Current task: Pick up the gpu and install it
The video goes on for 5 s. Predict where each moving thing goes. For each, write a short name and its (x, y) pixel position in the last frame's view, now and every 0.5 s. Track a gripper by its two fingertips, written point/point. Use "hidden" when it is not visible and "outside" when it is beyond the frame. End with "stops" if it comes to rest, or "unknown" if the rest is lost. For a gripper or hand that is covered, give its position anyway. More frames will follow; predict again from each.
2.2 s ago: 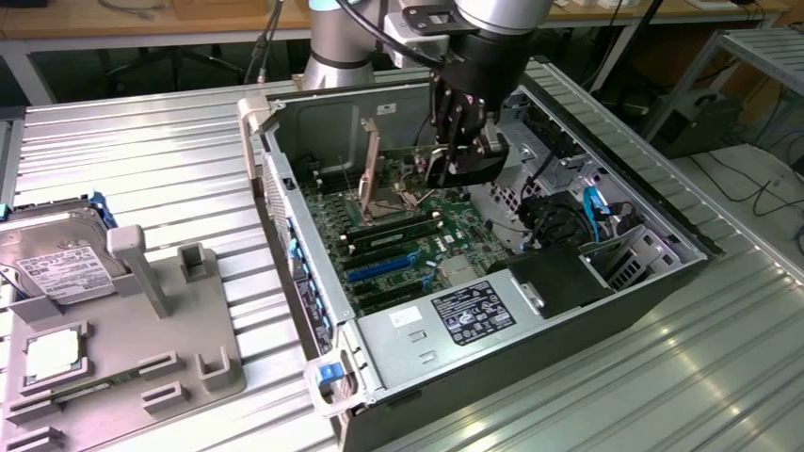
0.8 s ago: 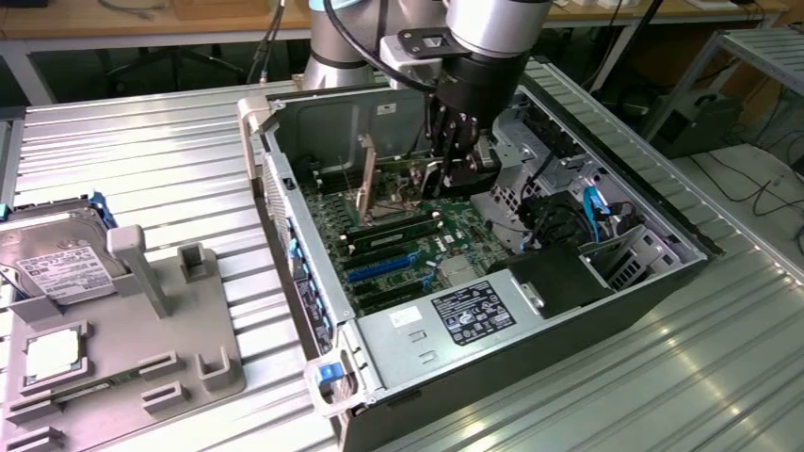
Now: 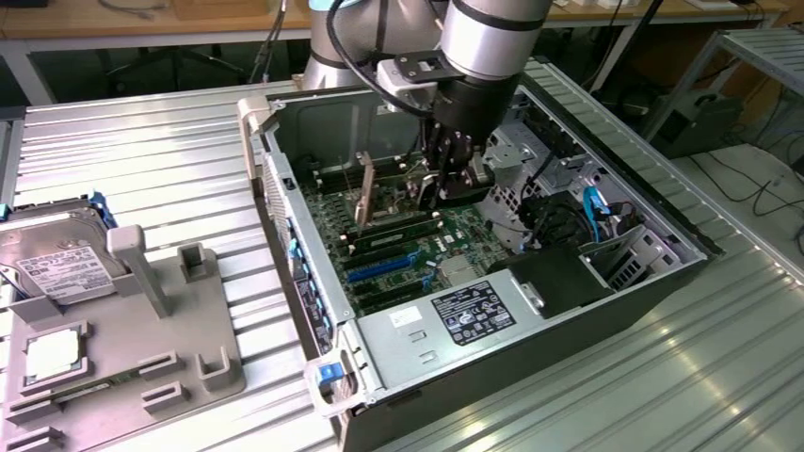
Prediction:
graphics card with metal bracket: (422, 200) (422, 202) (419, 205) (411, 208) (408, 211) (407, 214) (405, 216) (404, 218) (404, 219) stops
gripper: (433, 192)/(439, 203) (431, 194)/(438, 205) (428, 196)/(435, 207) (420, 200)/(427, 211) (418, 202)/(424, 214) (415, 206)/(421, 217) (413, 208)/(419, 219) (414, 210)/(420, 221) (413, 211)/(419, 223) (409, 214)/(415, 226) (409, 216)/(415, 228)

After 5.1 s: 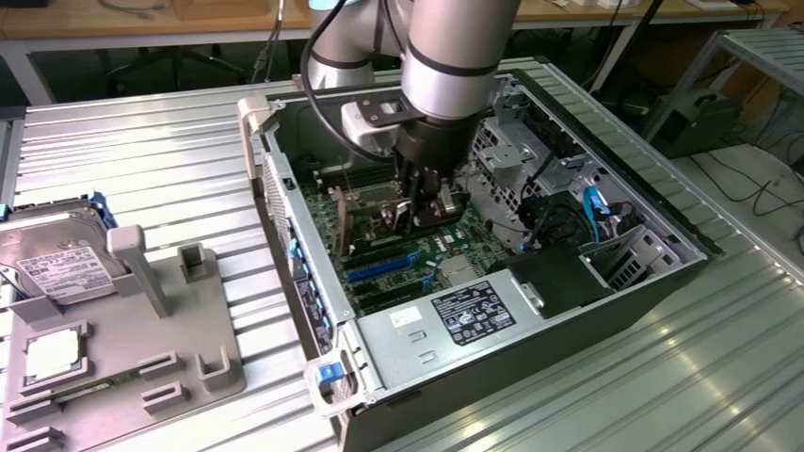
graphics card with metal bracket: (401, 225) (399, 226) (397, 229) (394, 234) (391, 240) (387, 247) (383, 255) stops
gripper: (409, 216)/(415, 228) (407, 218)/(413, 230) (406, 219)/(412, 231) (404, 221)/(410, 233) (398, 232)/(404, 244) (392, 245)/(398, 257) (386, 252)/(391, 263) stops

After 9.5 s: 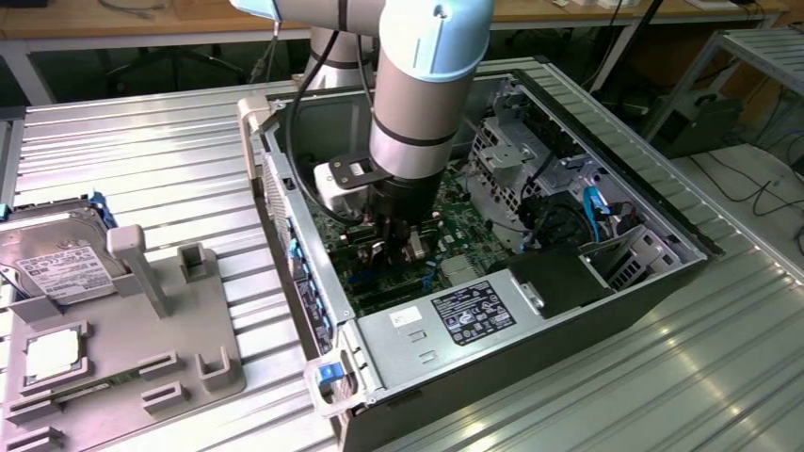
gripper: (385, 252)/(391, 264) (384, 252)/(390, 264) (383, 254)/(389, 265) (383, 254)/(388, 265) (382, 255)/(387, 266) (379, 257)/(384, 269) (378, 257)/(384, 269) (378, 257)/(384, 269) (379, 249)/(386, 265) (381, 235)/(389, 251) (382, 233)/(390, 248)

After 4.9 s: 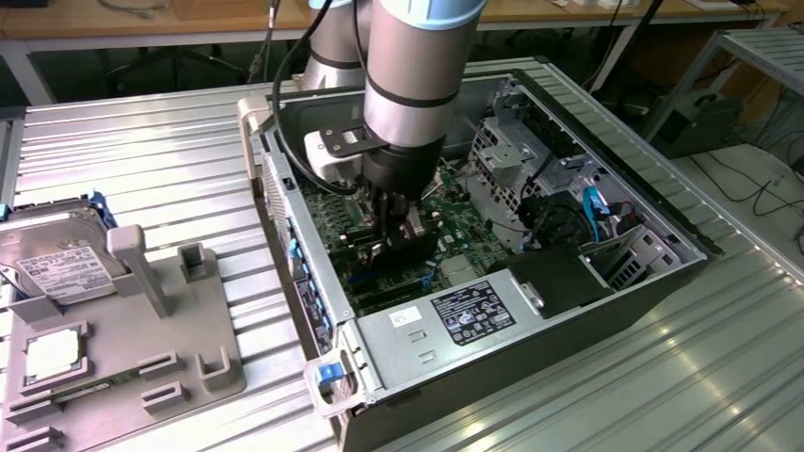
gripper: (382, 232)/(390, 248) (385, 238)/(387, 242) (385, 239)/(386, 241) (386, 237)/(387, 239) (386, 237)/(387, 239) (386, 238)/(386, 238) (386, 238)/(386, 238) (385, 238)/(385, 238) (376, 240)/(376, 241) (367, 243)/(367, 243) (356, 245)/(356, 245)

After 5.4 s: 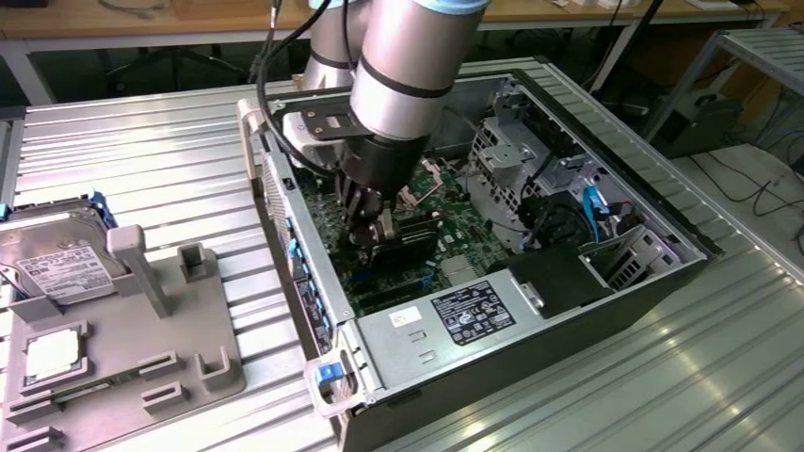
gripper: (350, 245)/(350, 246) (345, 244)/(345, 245) (341, 242)/(341, 243) (334, 241)/(334, 241) (328, 238)/(328, 239) (326, 239)/(326, 239) (325, 240)/(325, 240) (324, 241)/(324, 241) (324, 244)/(324, 244) (328, 243)/(328, 243) (332, 243)/(332, 244)

